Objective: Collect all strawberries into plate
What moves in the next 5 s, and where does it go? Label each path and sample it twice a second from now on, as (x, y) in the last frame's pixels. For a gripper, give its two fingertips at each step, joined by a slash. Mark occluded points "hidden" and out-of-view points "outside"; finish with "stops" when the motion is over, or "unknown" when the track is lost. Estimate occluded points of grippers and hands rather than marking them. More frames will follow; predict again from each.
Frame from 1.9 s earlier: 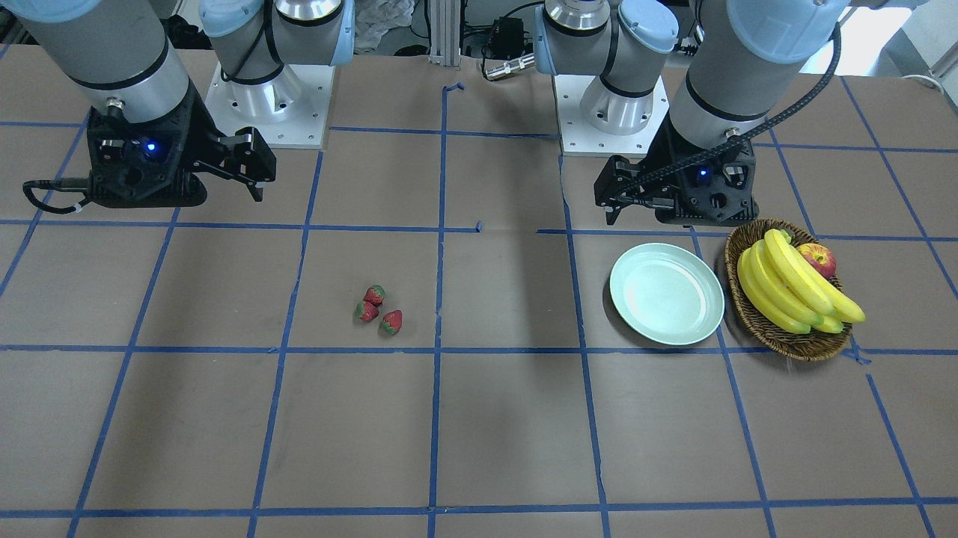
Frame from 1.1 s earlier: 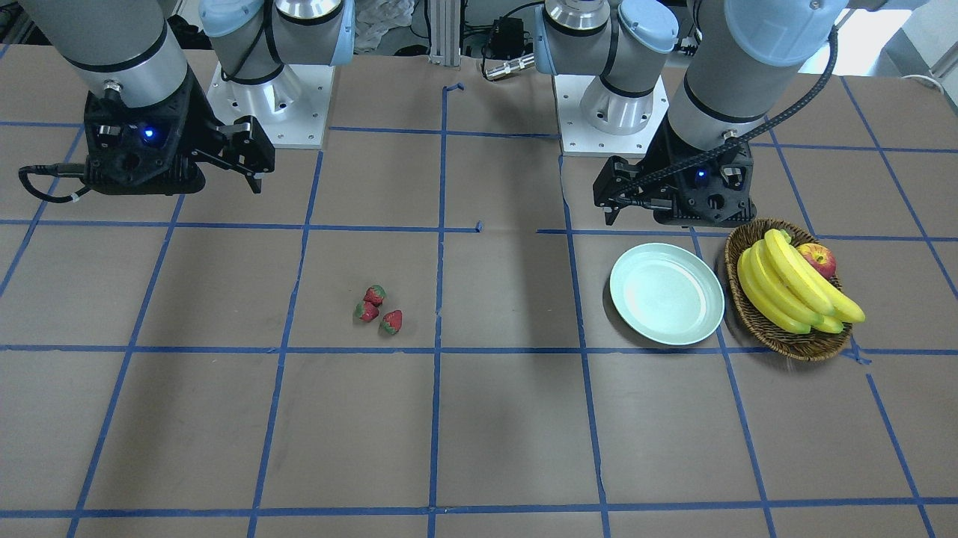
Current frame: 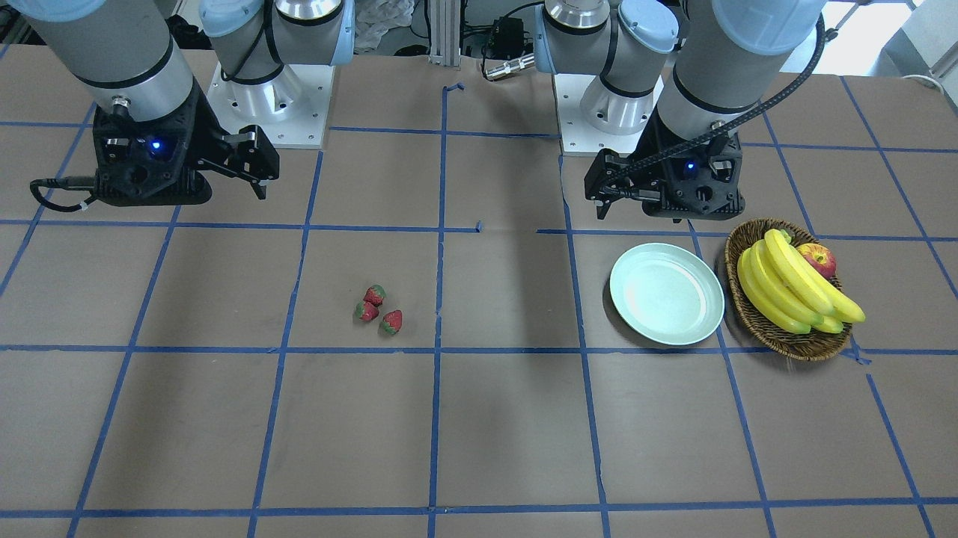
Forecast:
robot's left gripper: (671, 217)/(603, 215) (668, 221)/(601, 219) (666, 224)/(599, 222) (662, 225)/(597, 222) (660, 225)/(595, 223) (657, 229)/(593, 227) stops
robot's right gripper: (264, 198)/(186, 201) (274, 213)/(198, 217) (331, 256)/(263, 266) (383, 289)/(324, 302) (412, 315)/(369, 322) (415, 322)/(374, 328) (416, 322)/(376, 329) (414, 318)/(377, 326) (410, 320)/(383, 327) (406, 324)/(388, 328) (414, 327)/(395, 332)

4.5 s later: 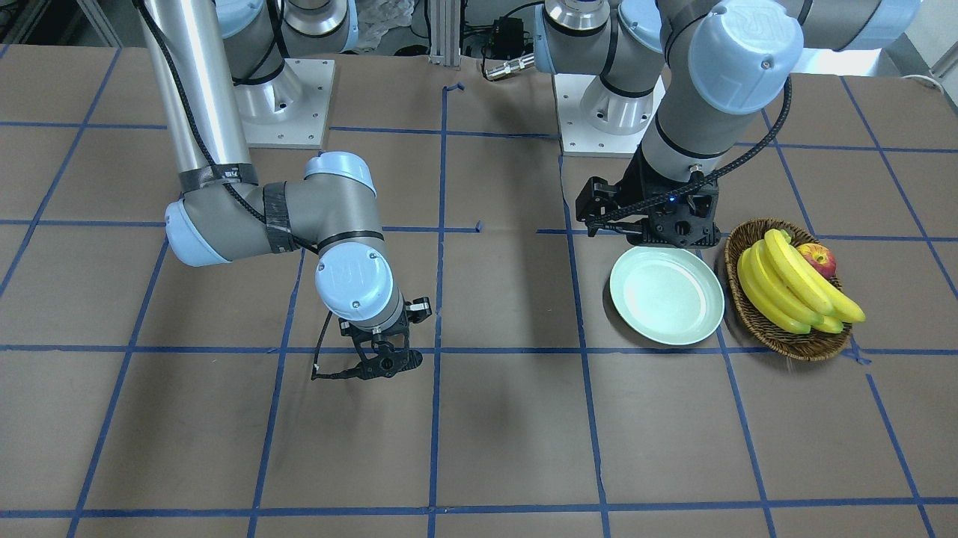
red strawberry: hidden hidden hidden (449, 317) hidden hidden hidden hidden hidden (473, 306) (473, 306)
robot's left gripper: (657, 234)/(593, 232) (659, 235)/(595, 233) (662, 241)/(597, 238) (660, 241)/(596, 238) (661, 241)/(596, 238) (660, 241)/(596, 239) (660, 241)/(595, 238) (651, 239)/(586, 236) (639, 237)/(574, 233) stops
robot's right gripper: (407, 324)/(388, 328) (412, 327)/(393, 332) (448, 318)/(429, 325) (477, 308)/(458, 315) (486, 304)/(468, 310) (490, 299)/(463, 308) (489, 291)/(436, 308) (417, 309)/(359, 315) (393, 306)/(337, 306) (390, 311)/(338, 312) (387, 310)/(346, 311)

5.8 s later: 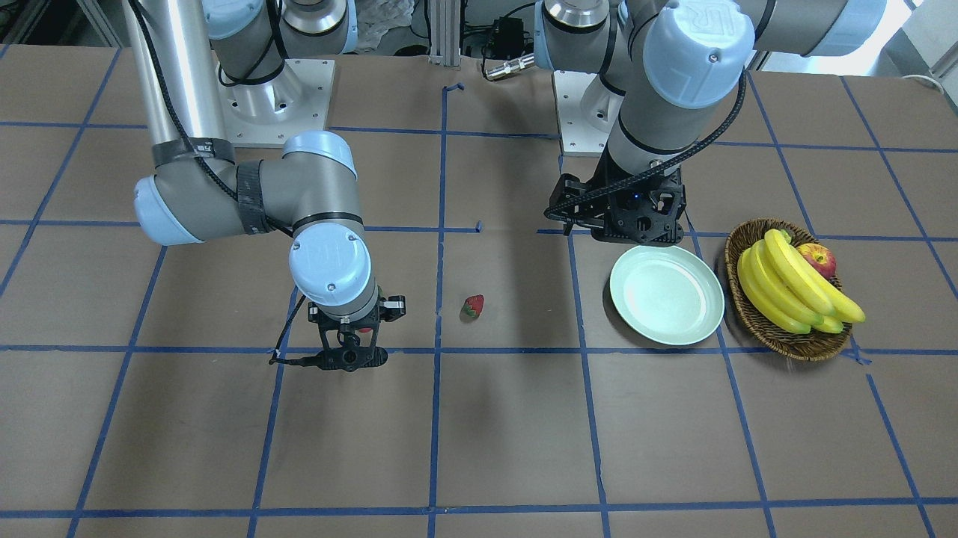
red strawberry: (362, 326) hidden hidden hidden hidden hidden hidden hidden (519, 299) stops
robot's left gripper: (633, 236)/(569, 231) (637, 238)/(572, 232) (651, 241)/(587, 237) (679, 245)/(614, 242) (680, 246)/(616, 242) (679, 246)/(615, 242) (677, 246)/(614, 242) (677, 246)/(614, 242) (675, 246)/(612, 242) (669, 247)/(607, 242) (663, 246)/(602, 241)
robot's right gripper: (378, 320)/(358, 321) (404, 323)/(382, 325) (471, 296)/(450, 300) (511, 282)/(492, 287) (528, 281)/(509, 287) (528, 285)/(510, 291) (541, 277)/(493, 293) (506, 273)/(452, 287) (431, 291)/(376, 300) (401, 283)/(350, 291) (396, 281)/(351, 289)

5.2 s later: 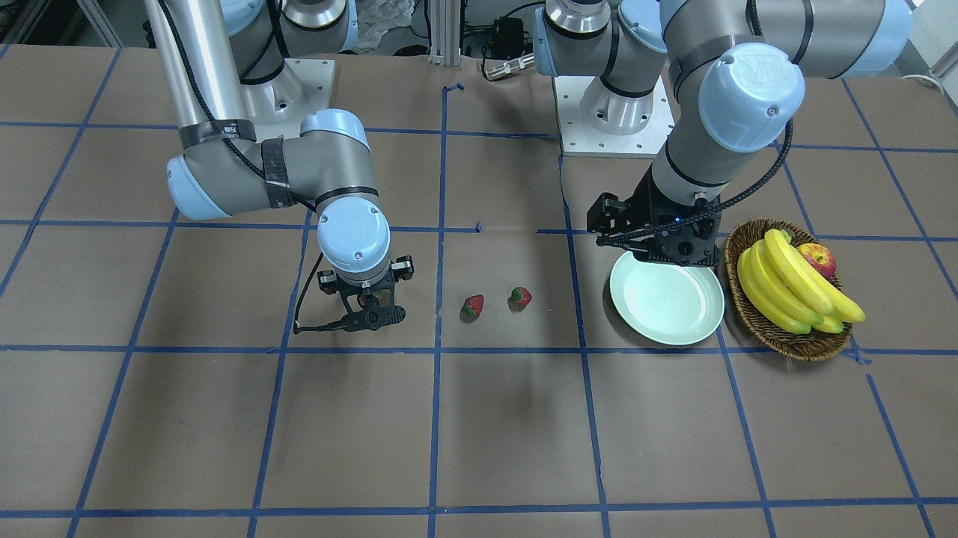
robot's left gripper: (663, 246)/(602, 241) (664, 246)/(603, 241) (665, 246)/(604, 241) (666, 246)/(605, 241) (669, 248)/(607, 244) (671, 253)/(609, 248) (670, 255)/(608, 250) (669, 255)/(607, 250) (669, 255)/(607, 251) (667, 259)/(605, 255) (657, 263)/(596, 262)
robot's right gripper: (394, 281)/(353, 288) (382, 285)/(367, 288) (376, 289)/(362, 292) (379, 302)/(364, 306) (426, 309)/(410, 314) (487, 303)/(472, 309) (510, 298)/(496, 305) (508, 300)/(495, 308) (514, 292)/(487, 308) (510, 274)/(460, 299) (395, 257)/(329, 274)

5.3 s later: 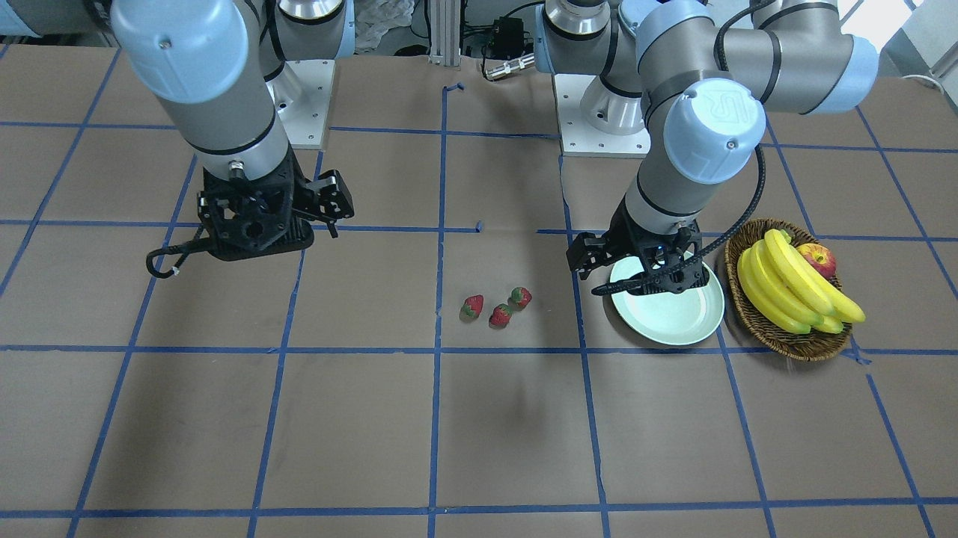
robot's left gripper: (642, 265)/(584, 274) (593, 280)/(546, 304) (566, 279)/(534, 318) (553, 278)/(531, 322) (541, 275)/(521, 318) (534, 274)/(515, 313) (526, 280)/(512, 308) (526, 286)/(518, 302) (565, 281)/(553, 295) (638, 284)/(622, 291) (675, 285)/(653, 291)
robot's right gripper: (336, 236)/(265, 249) (319, 222)/(247, 233) (320, 223)/(248, 234) (322, 223)/(251, 234) (315, 223)/(245, 233) (309, 224)/(239, 233) stops

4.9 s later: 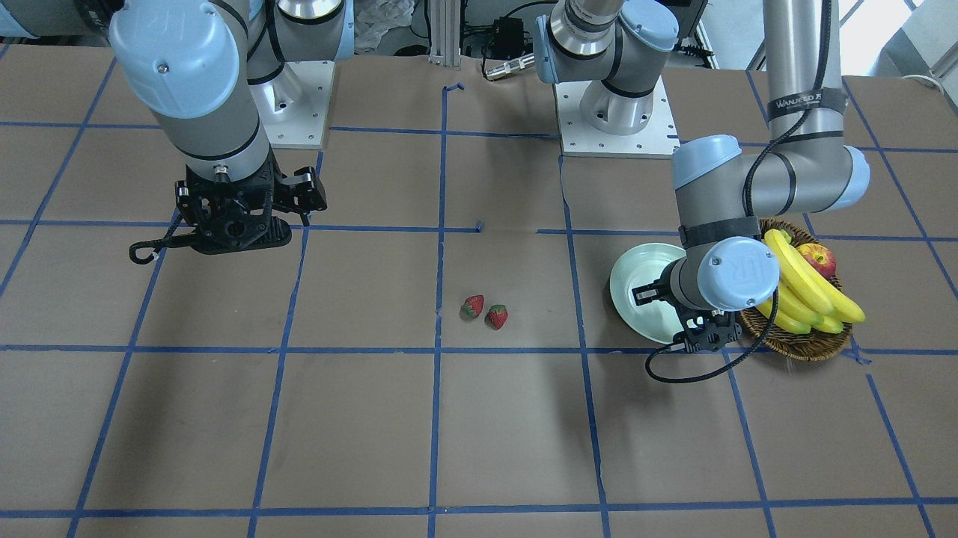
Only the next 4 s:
red strawberry: (497, 317) (497, 317) (497, 317) (497, 317) (497, 317) (499, 317) (509, 315) (556, 306) (594, 299)
robot's left gripper: (671, 285)/(652, 290) (686, 283)/(637, 297) (639, 298)/(591, 314) (586, 316)/(537, 328) (534, 314)/(486, 321) (522, 310)/(481, 315) (510, 308)/(492, 310) (523, 306)/(507, 308) (631, 287)/(612, 287)

